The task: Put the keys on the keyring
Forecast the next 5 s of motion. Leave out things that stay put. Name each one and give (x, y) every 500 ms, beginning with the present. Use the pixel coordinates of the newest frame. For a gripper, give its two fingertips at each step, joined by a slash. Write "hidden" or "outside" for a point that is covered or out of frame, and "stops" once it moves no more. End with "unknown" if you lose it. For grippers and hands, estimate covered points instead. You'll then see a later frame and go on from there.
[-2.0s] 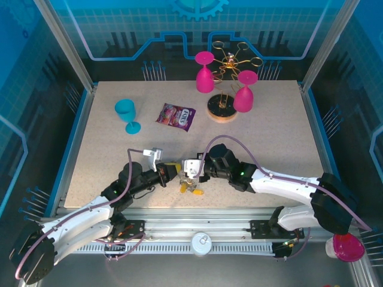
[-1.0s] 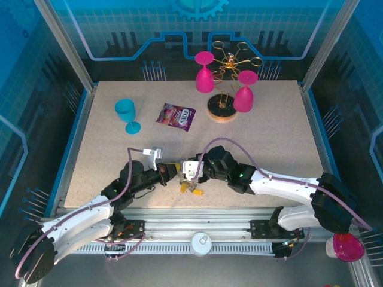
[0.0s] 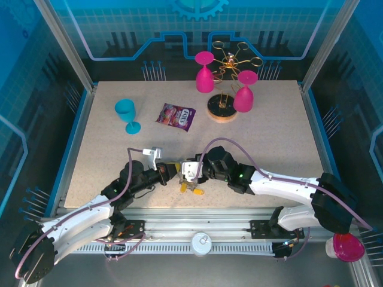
key with black tag: hidden hidden hidden hidden hidden (185, 167) (188, 170) (190, 169) (190, 169) (192, 171) (195, 174)
robot's left gripper: (179, 165)/(179, 165) (179, 165)/(179, 165) (179, 165)/(179, 165) (179, 166)/(179, 166) (180, 166)/(180, 166) (182, 160)/(182, 160) (186, 163)/(186, 163) (187, 163)/(187, 163) (187, 162)/(187, 162) (181, 157)/(184, 162) (184, 159)/(187, 165)
robot's right gripper: (185, 164)/(185, 164) (184, 165)/(184, 165) (183, 166)/(183, 166) (183, 170)/(183, 169) (184, 173)/(184, 171) (200, 160)/(202, 151) (194, 161)/(194, 156) (192, 164)/(191, 160) (189, 163)/(189, 162) (191, 158)/(191, 157) (191, 164)/(191, 164)

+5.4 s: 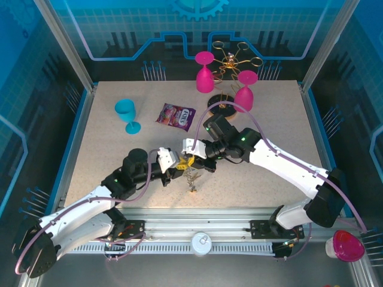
key with black tag: (195, 175) (191, 169) (190, 166) (190, 164) (190, 163) (192, 165) (194, 167) stops
robot's left gripper: (186, 163)/(187, 165) (188, 163)/(188, 164) (187, 160)/(187, 160) (187, 157)/(187, 157) (187, 157)/(187, 157) (188, 157)/(188, 157) (191, 162)/(191, 162) stops
robot's right gripper: (190, 164)/(190, 164) (198, 160)/(199, 154) (195, 164)/(195, 156) (193, 160)/(194, 156) (191, 161)/(191, 161) (199, 156)/(200, 150) (194, 159)/(194, 155) (193, 162)/(193, 160) (193, 160)/(193, 160) (193, 164)/(193, 164) (196, 163)/(196, 158)

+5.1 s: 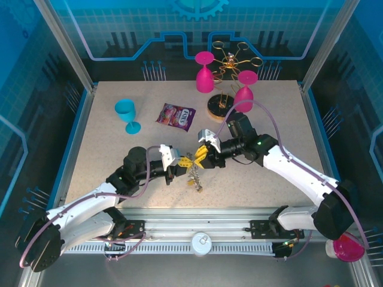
key with black tag: (196, 168) (196, 168) (196, 168) (196, 167) (196, 163) (196, 160) (197, 165) (199, 166) stops
robot's left gripper: (192, 163)/(192, 164) (192, 163)/(192, 163) (192, 165)/(192, 166) (192, 162)/(192, 163) (191, 159)/(191, 159) (193, 156)/(193, 156) (197, 159)/(197, 159) (197, 160)/(197, 160) (198, 159)/(198, 159) stops
robot's right gripper: (196, 162)/(196, 158) (195, 161)/(195, 161) (192, 165)/(192, 164) (199, 166)/(200, 158) (198, 164)/(198, 164) (196, 166)/(196, 161) (200, 157)/(201, 151) (200, 159)/(200, 154) (199, 161)/(199, 159) stops

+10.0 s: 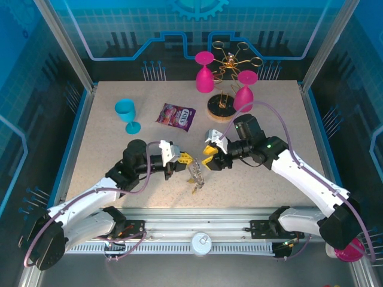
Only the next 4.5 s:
large metal keyring: (194, 170) (193, 170) (190, 168) (189, 163) (191, 160) (189, 160) (187, 162) (188, 163) (199, 154) (183, 155)
key with black tag: (197, 166) (195, 166) (193, 164) (194, 158) (195, 155) hidden hidden hidden hidden (195, 166)
robot's left gripper: (192, 160)/(192, 160) (192, 158)/(192, 159) (192, 157)/(192, 157) (191, 152)/(192, 152) (190, 149)/(191, 149) (190, 148)/(190, 148) (189, 148)/(189, 148) (190, 149)/(190, 150) (189, 149)/(191, 155) (155, 129)/(173, 141)
robot's right gripper: (203, 163)/(204, 154) (198, 161)/(199, 160) (195, 160)/(195, 159) (205, 162)/(207, 151) (194, 162)/(199, 150) (192, 154)/(193, 152) (189, 155)/(189, 155) (196, 149)/(197, 149) (202, 142)/(203, 142) (192, 141)/(192, 140)

